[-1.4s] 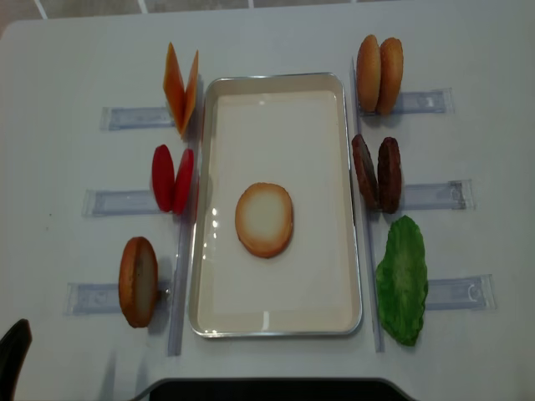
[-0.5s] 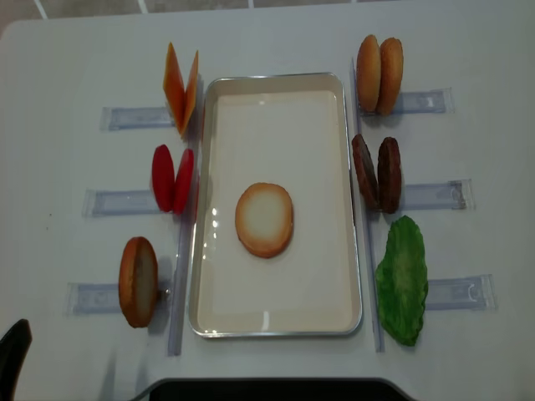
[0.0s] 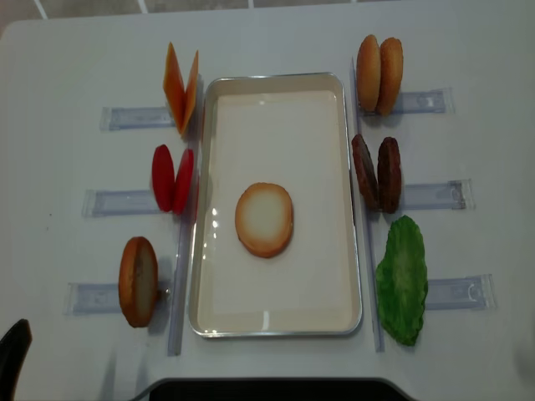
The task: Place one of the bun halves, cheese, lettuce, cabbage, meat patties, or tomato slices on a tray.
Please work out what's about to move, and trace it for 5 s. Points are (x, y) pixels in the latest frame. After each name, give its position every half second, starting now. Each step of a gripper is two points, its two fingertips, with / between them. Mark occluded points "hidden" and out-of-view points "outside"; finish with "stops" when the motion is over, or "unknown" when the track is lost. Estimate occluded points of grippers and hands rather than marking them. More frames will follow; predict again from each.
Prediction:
green lettuce leaf: (404, 274) (404, 274) (404, 274) (404, 274) (404, 274) (403, 275) (384, 203) (391, 171) (381, 152) (303, 134) (259, 150)
left gripper: (25, 321)/(0, 321) (25, 321)/(0, 321) (25, 321)/(0, 321) (21, 320)/(0, 320) (15, 319)/(0, 319) stops
right gripper: outside outside (411, 224)/(461, 222) (409, 248)/(459, 247) (404, 271)/(447, 270) (405, 273)/(420, 274) (393, 188)/(400, 190) (397, 152)/(404, 154) (385, 135)/(391, 137) (306, 119)/(312, 122) (261, 136)/(267, 139)

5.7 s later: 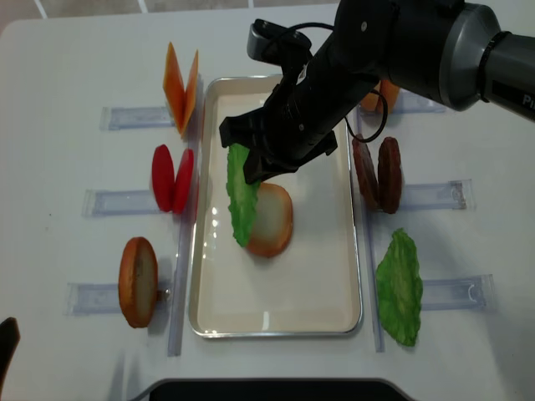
green lettuce leaf: (242, 192) (240, 195) (237, 197) (235, 201) (237, 210) (246, 217) (252, 213) (258, 215) (262, 217) stops
right gripper: (242, 179)/(248, 182) (239, 181)/(245, 185) (236, 184)/(242, 187) (233, 188)/(239, 191) (236, 196)/(242, 199) (248, 201)/(254, 204) (256, 196)/(263, 199) (287, 137)/(314, 131) (325, 70)/(372, 58) (380, 9)/(426, 0) outside

